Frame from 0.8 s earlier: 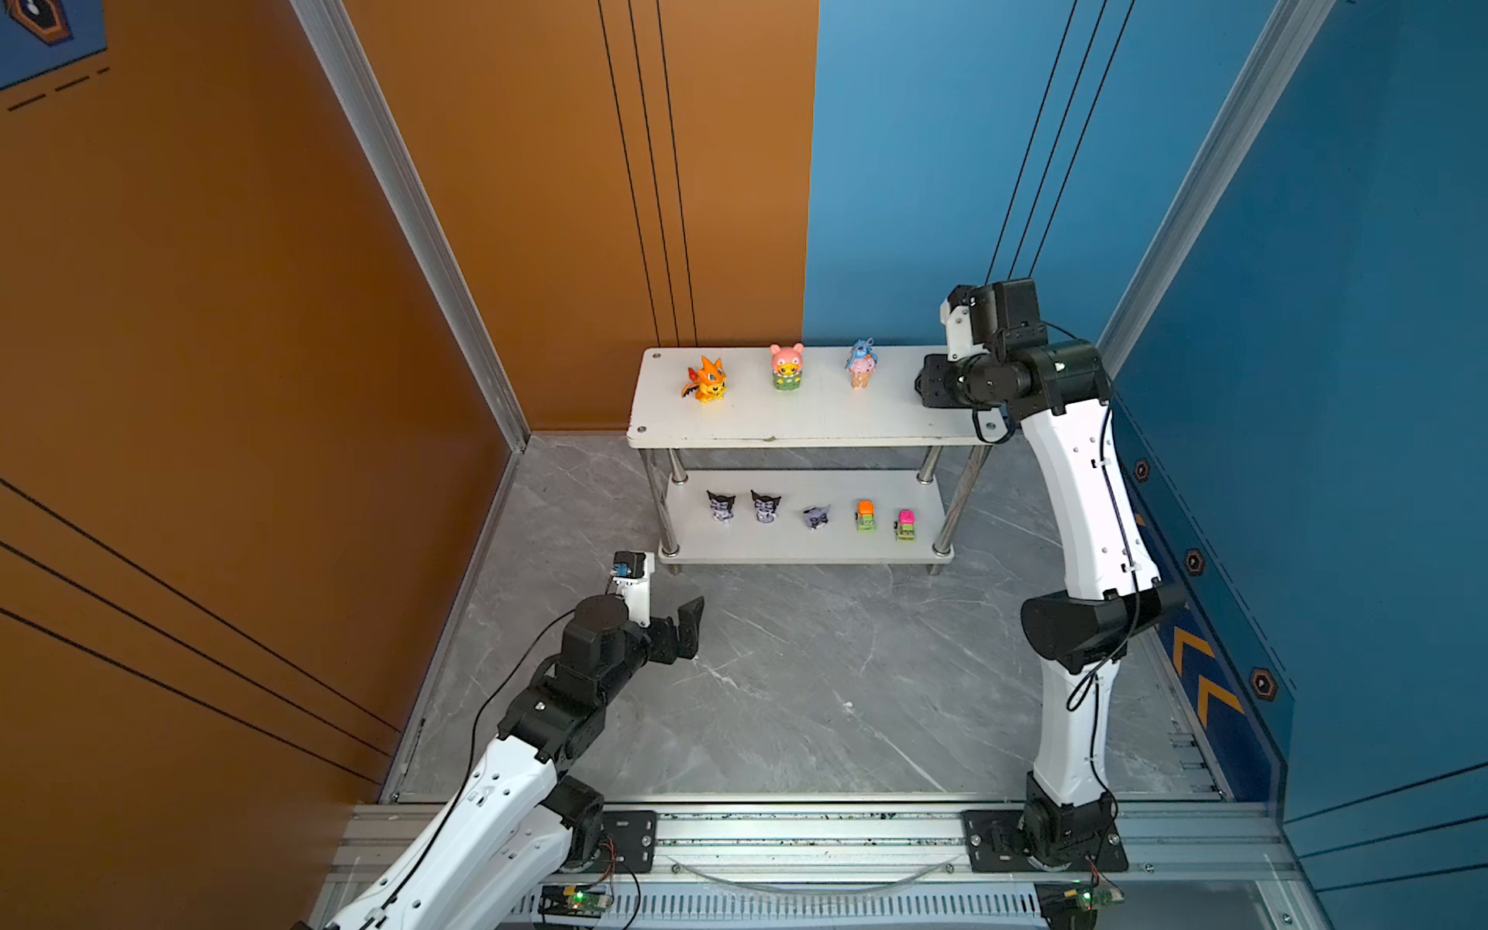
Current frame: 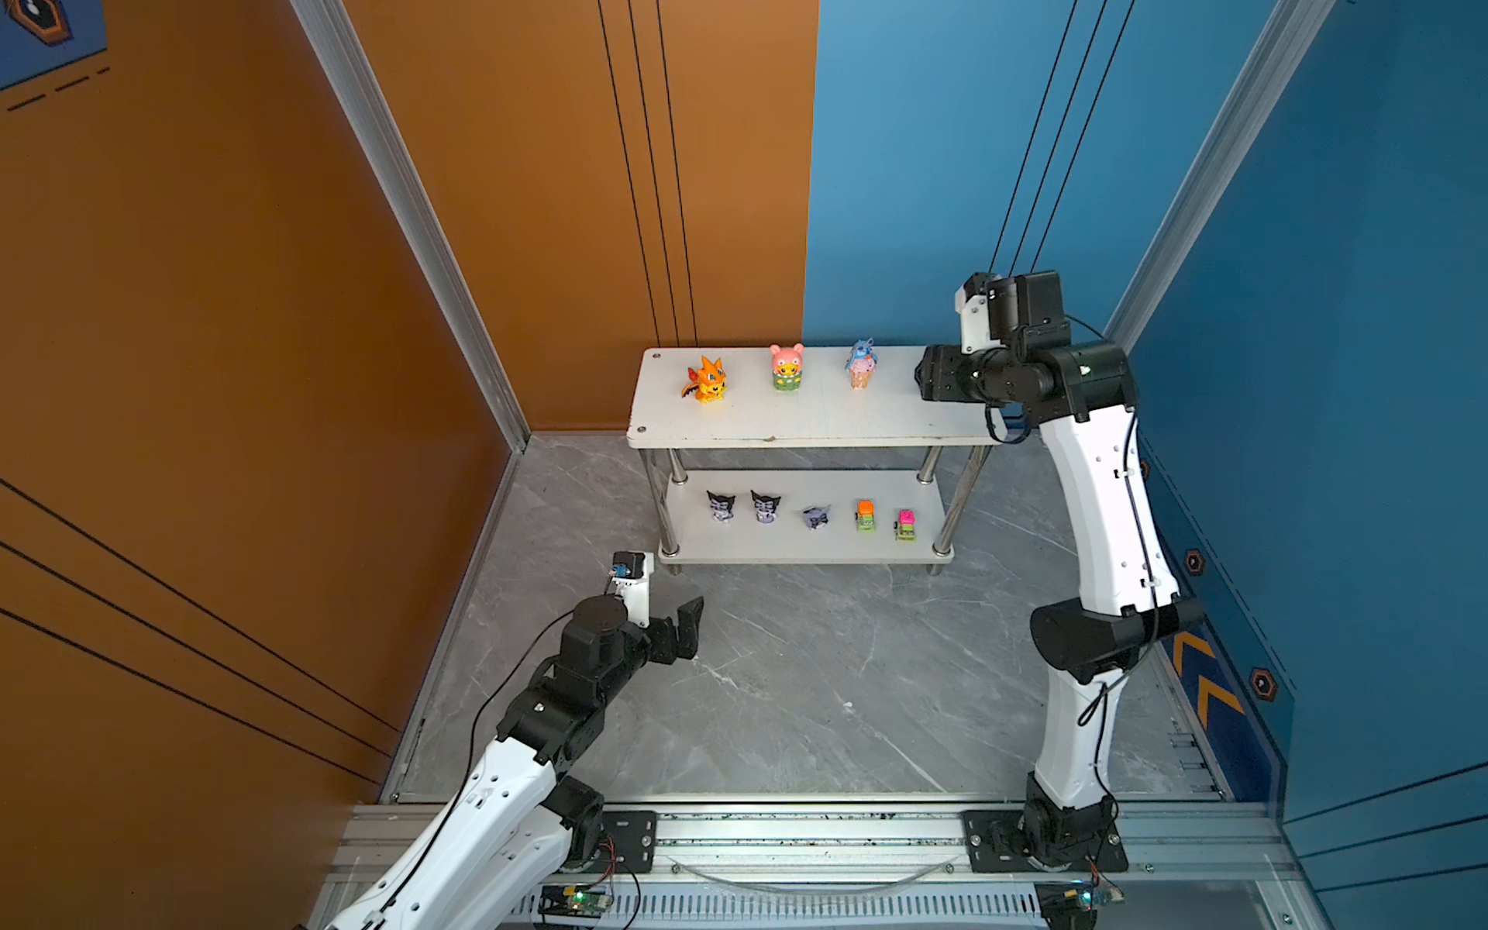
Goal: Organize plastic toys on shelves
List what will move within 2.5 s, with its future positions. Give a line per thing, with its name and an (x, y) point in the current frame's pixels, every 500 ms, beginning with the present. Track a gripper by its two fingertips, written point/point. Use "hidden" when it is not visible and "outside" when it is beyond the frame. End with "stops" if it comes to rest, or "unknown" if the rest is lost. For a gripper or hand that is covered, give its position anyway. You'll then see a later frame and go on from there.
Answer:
robot's left gripper: (642, 592)/(701, 601) (608, 587)/(671, 588) (568, 603)/(632, 598) (566, 595)/(626, 593) (574, 558)/(632, 558) (577, 568)/(635, 566)
robot's right gripper: (919, 372)/(962, 373) (1004, 422)/(1091, 423) (1029, 589)/(1103, 607) (1007, 591)/(1068, 612) (975, 549)/(1034, 560) (975, 551)/(1034, 562)

